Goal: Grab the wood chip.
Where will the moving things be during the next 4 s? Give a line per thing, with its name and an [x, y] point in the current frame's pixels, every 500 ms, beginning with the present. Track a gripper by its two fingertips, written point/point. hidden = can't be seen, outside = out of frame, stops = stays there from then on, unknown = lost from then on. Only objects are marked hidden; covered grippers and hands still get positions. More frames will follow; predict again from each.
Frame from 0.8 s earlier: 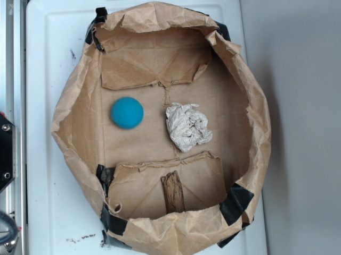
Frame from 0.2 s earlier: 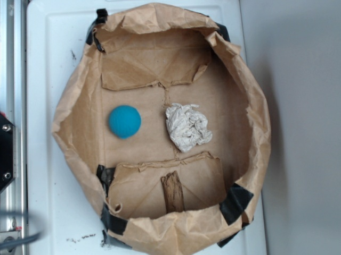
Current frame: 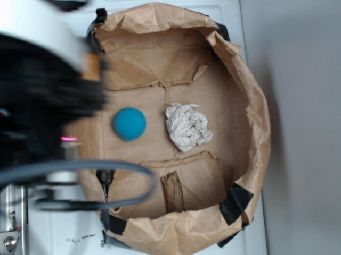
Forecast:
brown wood chip: [174, 196] [174, 196] [174, 196] [174, 196] hidden hidden hidden hidden [147, 83]
black robot gripper: outside [157, 125]/[210, 143] [140, 122]/[184, 135] [148, 142]/[188, 149] [153, 176]/[191, 178] [163, 195]/[186, 195] [161, 189]/[180, 190] [162, 127]/[179, 138] [149, 74]/[157, 91]

